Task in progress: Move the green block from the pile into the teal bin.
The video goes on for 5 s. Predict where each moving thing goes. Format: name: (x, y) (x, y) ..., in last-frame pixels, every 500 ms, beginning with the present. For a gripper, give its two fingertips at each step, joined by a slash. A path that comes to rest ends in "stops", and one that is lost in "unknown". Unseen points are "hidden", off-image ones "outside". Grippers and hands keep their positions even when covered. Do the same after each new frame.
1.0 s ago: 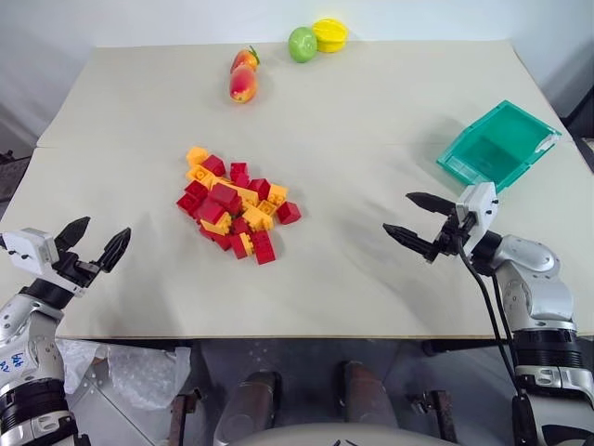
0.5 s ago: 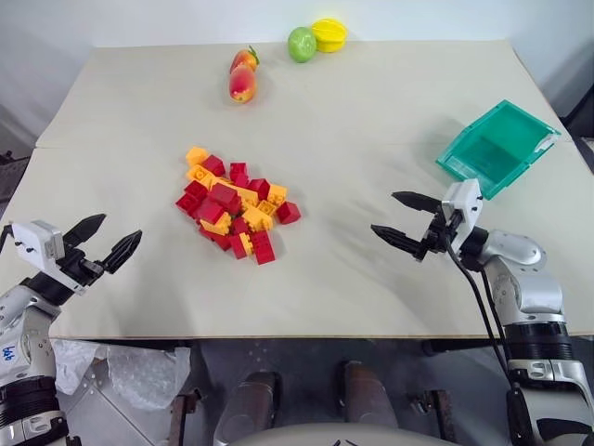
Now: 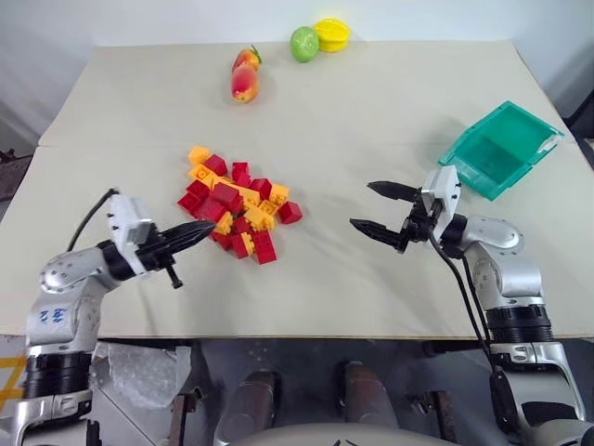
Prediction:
green block: hidden (210, 196) (208, 194) (198, 196) (198, 196) (197, 195) (196, 195) (204, 185) (265, 205) (325, 226) (349, 234)
pile of red and yellow blocks: (235, 204) (233, 203) (230, 201) (220, 201) (220, 201) (220, 201) (220, 201) (220, 201) (222, 199) stops
left gripper: (213, 223)/(215, 226) (221, 193)/(223, 197) (210, 187)/(212, 190) (217, 219)/(219, 223) (104, 220)/(142, 243) (139, 208)/(168, 229) (175, 196)/(194, 215) (210, 177)/(225, 194) (268, 189)/(277, 216) (327, 202)/(330, 238) (301, 196)/(304, 239)
right gripper: (367, 185)/(349, 220) (368, 192)/(350, 227) (368, 190)/(350, 223) (364, 188)/(347, 222) (359, 189)/(345, 224) (359, 190)/(345, 225) (358, 191)/(344, 226) (368, 189)/(352, 224) (393, 191)/(372, 225) (418, 193)/(393, 227) (429, 201)/(403, 235)

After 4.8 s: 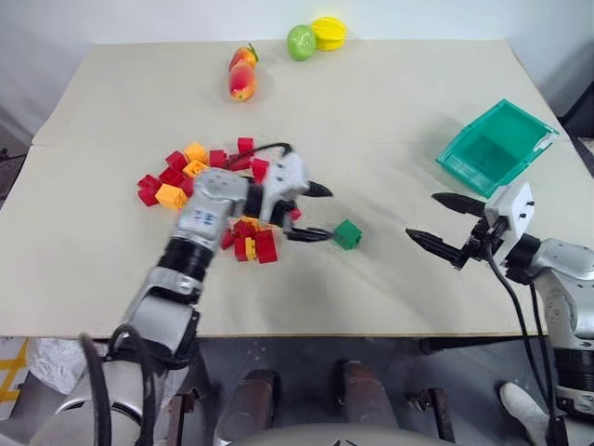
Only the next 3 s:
pile of red and yellow blocks: (225, 196) (225, 196) (225, 196) (225, 196) (220, 197) (215, 198) (209, 202)
left gripper: (333, 194)/(333, 236) (253, 199)/(261, 242) (223, 202)/(234, 247) (262, 203)/(269, 247) (277, 174)/(291, 216) (293, 145)/(312, 185) (291, 141)/(309, 181)
right gripper: (432, 196)/(405, 230) (425, 208)/(401, 242) (399, 217)/(379, 247) (358, 220)/(343, 238) (405, 178)/(384, 194) (453, 135)/(426, 149) (458, 113)/(422, 128)

